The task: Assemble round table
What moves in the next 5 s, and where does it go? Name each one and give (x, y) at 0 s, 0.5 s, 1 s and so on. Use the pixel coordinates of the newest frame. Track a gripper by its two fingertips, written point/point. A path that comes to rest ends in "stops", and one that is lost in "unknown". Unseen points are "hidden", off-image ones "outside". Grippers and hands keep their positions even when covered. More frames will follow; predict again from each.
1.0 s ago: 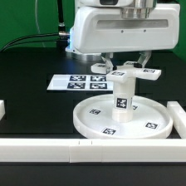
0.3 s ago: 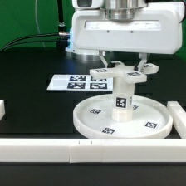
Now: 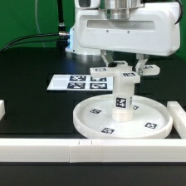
gripper: (115, 73)/(135, 75) (118, 72)/(132, 76) (123, 71)/(127, 77) (127, 70)/(124, 78) (131, 53)/(133, 61) (126, 58)/(142, 65) (126, 58)/(157, 61) (118, 61)/(152, 58) (118, 63)/(148, 56) (123, 63)/(139, 54) (126, 66)/(130, 56)

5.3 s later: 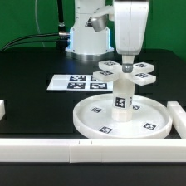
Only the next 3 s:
gripper: (128, 69)/(128, 59) (124, 79)/(124, 67) (123, 77)/(123, 69) (118, 77)/(127, 69) (114, 76)/(131, 70) (114, 74)/(136, 71) (114, 73)/(137, 73)

